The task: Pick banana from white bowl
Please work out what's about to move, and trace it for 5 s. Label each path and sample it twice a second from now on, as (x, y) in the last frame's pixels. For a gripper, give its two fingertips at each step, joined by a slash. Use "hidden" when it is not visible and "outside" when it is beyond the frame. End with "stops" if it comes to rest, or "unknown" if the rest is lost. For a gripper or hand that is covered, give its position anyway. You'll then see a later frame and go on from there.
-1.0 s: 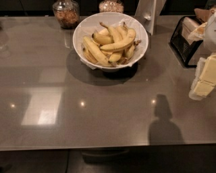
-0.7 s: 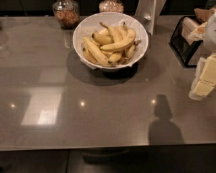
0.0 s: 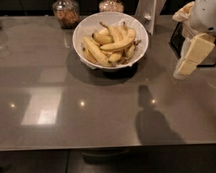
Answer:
robot gripper: (174, 18)/(178, 77) (160, 2)/(165, 60) (157, 3)/(163, 61) (141, 9)/(150, 62) (126, 22)/(137, 60) (122, 34)/(129, 57) (117, 35)/(127, 58) (115, 35)/(124, 54) (117, 40)/(122, 50) (118, 39)/(123, 51) (122, 36)/(126, 48)

